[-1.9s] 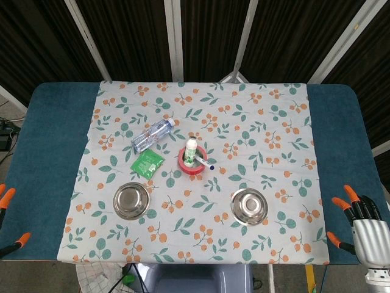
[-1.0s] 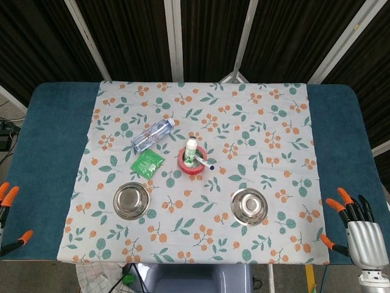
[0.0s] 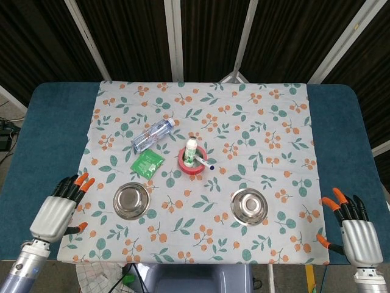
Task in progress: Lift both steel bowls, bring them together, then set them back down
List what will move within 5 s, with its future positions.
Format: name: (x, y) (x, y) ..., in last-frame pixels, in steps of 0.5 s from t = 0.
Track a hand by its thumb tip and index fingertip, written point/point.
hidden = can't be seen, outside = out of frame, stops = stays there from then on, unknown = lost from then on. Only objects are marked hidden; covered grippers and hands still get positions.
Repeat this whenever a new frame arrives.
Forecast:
steel bowl: (131, 201) (131, 201) (131, 201) (131, 201) (131, 201) (131, 200) (127, 195) (110, 181) (109, 179) (106, 178) (103, 177)
left robot hand: (87, 223)/(94, 179) (108, 218)/(122, 177) (120, 217)/(135, 178) (126, 217)/(141, 180) (129, 218)/(144, 182) (132, 218)/(145, 184) (128, 213)/(140, 178) (112, 200)/(119, 160) (110, 199)/(118, 158) (107, 198)/(115, 156) (105, 197)/(112, 155)
right robot hand: (317, 235)/(322, 198) (317, 234)/(324, 198) (319, 234)/(326, 197) (319, 233)/(326, 196) (321, 231)/(328, 195) (321, 231)/(329, 195) (316, 232)/(323, 195) (291, 236)/(290, 198) (262, 233)/(257, 198) (247, 231)/(239, 198) (245, 229)/(237, 197)

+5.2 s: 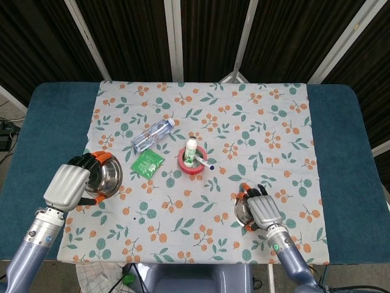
steel bowl: (102, 176) (104, 177) (104, 176) (103, 176) (108, 175) (113, 174) (119, 175) (130, 178) (138, 184) (147, 191) (155, 197)
steel bowl: (252, 210) (253, 212) (253, 212) (250, 212) (249, 201) (248, 186) (244, 179) (239, 175) (225, 178) (210, 186) (198, 196)
left robot hand: (104, 197)/(111, 154) (105, 197)/(112, 155) (105, 196)/(112, 154) (105, 196)/(112, 154) (110, 196)/(116, 153) (117, 196)/(119, 153) (125, 198)/(124, 155) (136, 201)/(132, 159) (146, 207)/(140, 165) (154, 214)/(149, 173) (162, 221)/(158, 181)
right robot hand: (245, 227)/(237, 196) (248, 228)/(242, 197) (248, 228)/(242, 197) (246, 228)/(239, 196) (245, 219)/(240, 185) (243, 204)/(242, 168) (239, 197)/(239, 158) (235, 194)/(234, 153) (221, 198)/(221, 156) (206, 206)/(205, 162) (196, 216)/(193, 171)

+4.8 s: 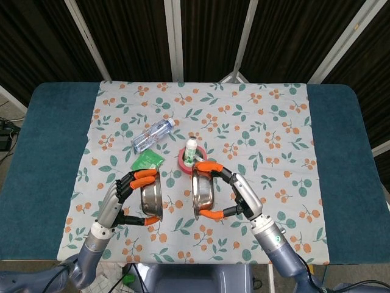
steel bowl: (152, 195) (161, 200) (165, 200) (149, 193) (143, 188) (162, 194) (182, 201) (182, 205) (158, 196) (137, 184) (119, 183)
steel bowl: (202, 192) (191, 202) (182, 206) (202, 195) (218, 188) (213, 190) (209, 197) (217, 194) (234, 184) (249, 185) (252, 207)
left robot hand: (159, 219)/(155, 179) (167, 224)/(164, 184) (172, 222)/(169, 183) (157, 215)/(153, 176) (151, 211)/(147, 172) (170, 216)/(167, 176) (190, 223)/(186, 186) (188, 228)/(187, 193) (161, 217)/(165, 185) (135, 206)/(148, 175) (117, 203)/(133, 172)
right robot hand: (200, 212)/(197, 167) (190, 223)/(185, 177) (179, 226)/(175, 182) (200, 215)/(196, 172) (216, 207)/(212, 164) (212, 210)/(207, 167) (206, 217)/(202, 173) (214, 214)/(209, 170) (230, 203)/(228, 162) (244, 203)/(241, 167) (249, 222)/(241, 189)

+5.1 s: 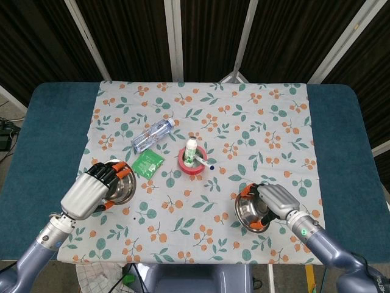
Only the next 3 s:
steel bowl: (116, 183) (105, 197) (109, 197) (112, 200) stops
steel bowl: (253, 211) (254, 198) (257, 200) (261, 204) (258, 208) stops
left robot hand: (113, 203)/(130, 171) (104, 216)/(118, 180) (108, 215)/(122, 178) (108, 216)/(124, 180) (110, 217)/(128, 179) (107, 208)/(123, 167) (65, 223)/(70, 178)
right robot hand: (250, 225)/(241, 193) (251, 215)/(242, 183) (253, 217)/(244, 187) (258, 220)/(249, 189) (254, 224)/(244, 193) (256, 212)/(248, 178) (290, 206)/(288, 170)

